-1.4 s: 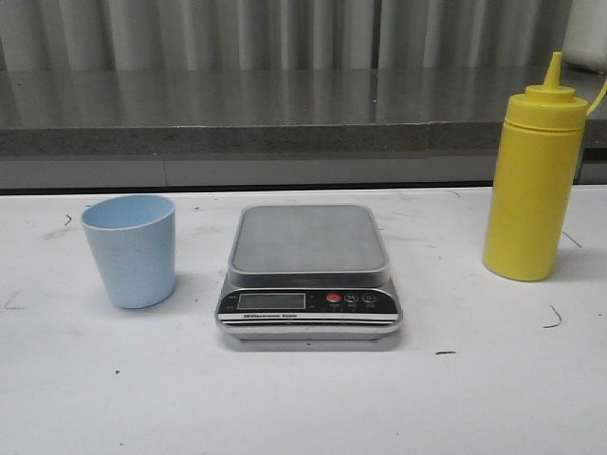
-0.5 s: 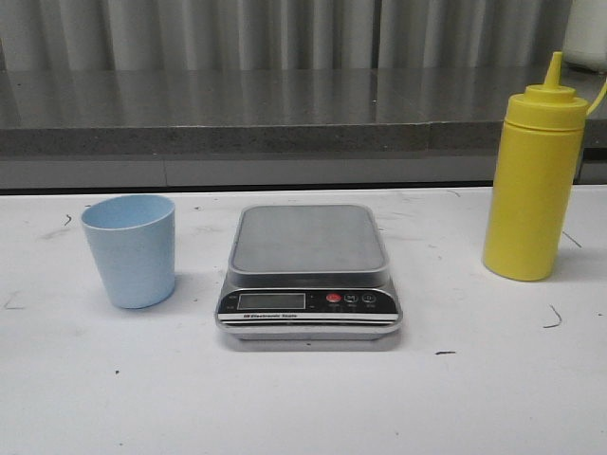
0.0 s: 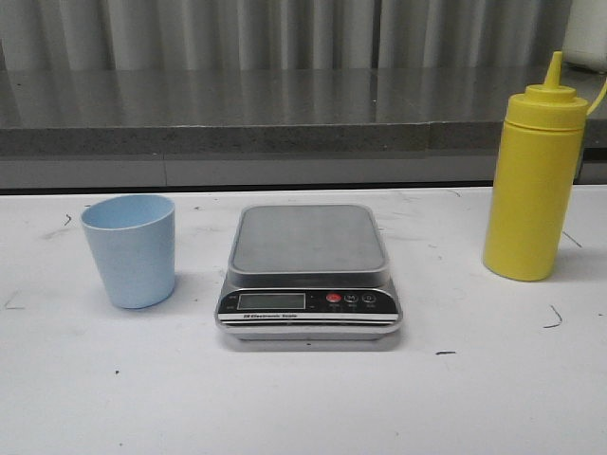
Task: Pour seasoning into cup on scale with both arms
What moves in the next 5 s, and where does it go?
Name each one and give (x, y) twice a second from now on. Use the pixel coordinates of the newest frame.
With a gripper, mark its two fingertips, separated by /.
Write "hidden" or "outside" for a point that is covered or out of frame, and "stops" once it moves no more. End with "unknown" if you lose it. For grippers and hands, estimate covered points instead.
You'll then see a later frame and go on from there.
light blue plastic cup: (131, 250) (131, 250) (131, 250) (131, 250) (131, 250) (131, 250) (131, 250) (131, 250) (182, 146) (287, 176) (300, 186)
robot's left gripper: outside outside outside outside outside outside/(5, 164) (55, 212)/(111, 216) (94, 235)/(118, 236) (143, 132)/(145, 132) (271, 157)/(273, 157) (266, 174)/(286, 176)

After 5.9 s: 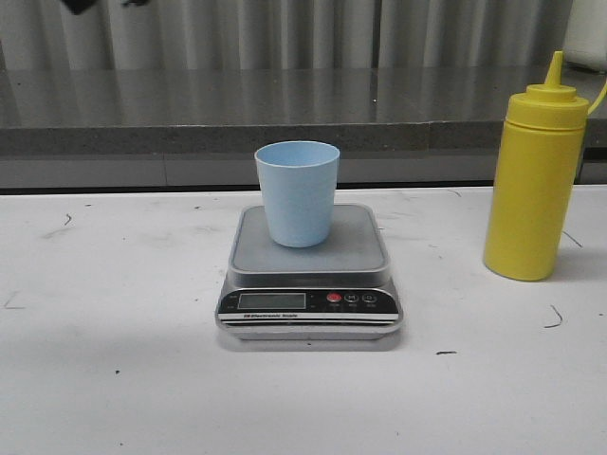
yellow squeeze bottle: (534, 178) (534, 178) (534, 178) (534, 178) (534, 178) (534, 178) (533, 147) (505, 91) (468, 65) (434, 72) (426, 68)
robot's left gripper: (77, 11)/(123, 9) outside outside outside outside outside outside stops
robot's right gripper: outside outside outside (539, 198)/outside (497, 204)/(568, 203) (473, 195)/(538, 194) (470, 180)/(522, 178) (459, 103)/(500, 74) (457, 101)/(462, 51) (436, 87)/(413, 39) (426, 80)/(397, 34)

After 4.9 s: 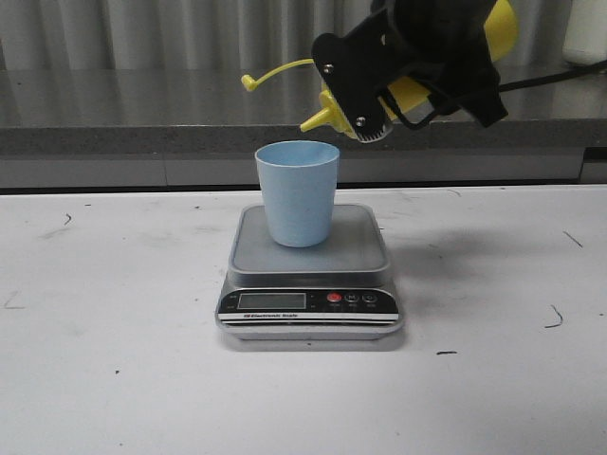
yellow squeeze bottle: (417, 68) (481, 66) (544, 63) (557, 84) (540, 118) (523, 152) (514, 166) (518, 168) stops
robot's right gripper: (426, 80)/(397, 34) (410, 84)/(414, 28) (480, 55)/(532, 15) (521, 138)/(572, 117) (479, 155)/(521, 145) (462, 191)/(501, 183) (455, 188)/(504, 181) (481, 195)/(537, 187) (539, 183)/outside outside outside

